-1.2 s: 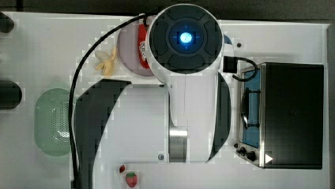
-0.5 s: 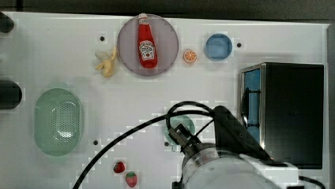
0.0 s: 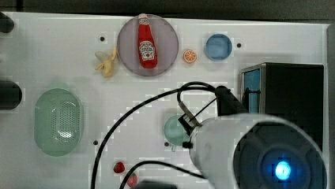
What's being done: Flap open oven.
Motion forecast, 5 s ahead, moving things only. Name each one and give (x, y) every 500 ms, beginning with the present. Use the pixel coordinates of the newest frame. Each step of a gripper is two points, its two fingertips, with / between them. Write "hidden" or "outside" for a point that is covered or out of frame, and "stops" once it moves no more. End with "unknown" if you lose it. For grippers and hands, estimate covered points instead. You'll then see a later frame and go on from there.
blue oven door with black handle: (251, 108) (251, 108) (251, 108) (251, 108) (251, 108) (251, 108) (244, 108) (235, 108) (224, 107) stops
gripper: (203, 145)/(194, 134) (226, 136)/(216, 128) (260, 113)/(250, 110) (266, 110)/(257, 109) (260, 112)/(252, 112) (259, 109)/(251, 109) (254, 106)/(246, 106) (229, 103)/(221, 104) (206, 110)/(201, 111) (203, 108)/(199, 109) (203, 105)/(198, 106)

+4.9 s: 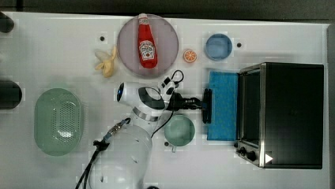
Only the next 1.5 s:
gripper: (203, 106)/(198, 107) (188, 93)/(182, 92) (182, 78)/(175, 73) (188, 83)/(181, 76)

